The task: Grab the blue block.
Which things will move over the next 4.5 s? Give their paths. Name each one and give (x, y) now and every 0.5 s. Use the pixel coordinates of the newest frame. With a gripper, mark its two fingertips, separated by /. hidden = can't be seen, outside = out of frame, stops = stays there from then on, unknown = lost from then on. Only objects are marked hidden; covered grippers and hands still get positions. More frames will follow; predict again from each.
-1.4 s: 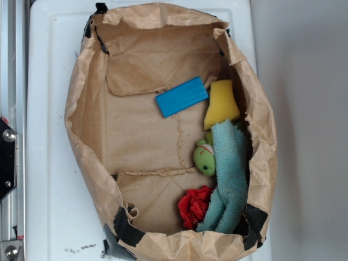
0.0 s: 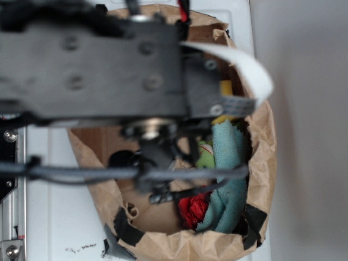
blue rectangular block: hidden hidden hidden (182, 97) (182, 97) (182, 97) (182, 97) (176, 100) (156, 107) (120, 108)
black robot gripper: (159, 163)/(154, 98) (169, 140)/(167, 75) (169, 137)/(167, 74) (171, 132)/(170, 74) (194, 124)/(194, 68) (202, 123)/(200, 69) (207, 122)/(201, 72) (203, 119)/(198, 84) (188, 119)/(185, 98) (157, 120)/(156, 101)

